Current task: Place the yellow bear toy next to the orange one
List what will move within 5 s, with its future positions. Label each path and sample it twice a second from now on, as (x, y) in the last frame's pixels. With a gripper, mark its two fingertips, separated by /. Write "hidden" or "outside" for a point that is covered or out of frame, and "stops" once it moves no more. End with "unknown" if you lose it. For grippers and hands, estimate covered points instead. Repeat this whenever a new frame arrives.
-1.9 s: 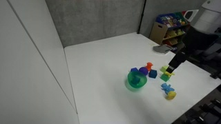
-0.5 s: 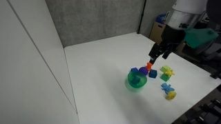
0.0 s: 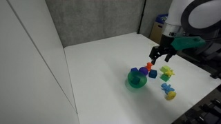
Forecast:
yellow bear toy: (171, 95) (171, 95) (171, 95) (171, 95) (171, 95) (171, 95) (171, 95) (171, 95) (171, 95) (169, 92) (165, 85)
gripper: (166, 62)/(154, 64) (170, 72)/(159, 76) (170, 74)/(162, 80) (171, 81)/(164, 87) (172, 84)/(165, 90) (172, 86)/(165, 93) (171, 87)/(165, 94) (173, 90)/(167, 97) (174, 92)/(170, 98) (172, 93)/(169, 97) (168, 87)/(166, 90)

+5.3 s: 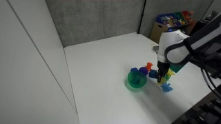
yellow bear toy: (162, 81) (158, 75) (154, 69) (150, 63) (148, 59) (147, 58) (146, 59) (145, 59) (145, 62) (146, 65) (147, 68)
gripper: (163, 80)/(159, 82) (156, 68)/(152, 70) (154, 65)/(150, 67) (152, 62)/(148, 64) (148, 58)/(144, 59) (148, 57)/(144, 58) (147, 59)/(143, 60) (146, 58)/(142, 57) (146, 62)/(141, 62) (147, 65)/(143, 64) (147, 67)/(143, 66)

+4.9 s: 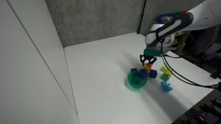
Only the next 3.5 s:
gripper: (147, 67)/(143, 66) (147, 70)/(142, 69) (150, 69)/(140, 67) (147, 64)/(137, 62) (150, 55)/(140, 56) (159, 49)/(149, 51) (172, 38)/(161, 40) (184, 28)/(172, 30)

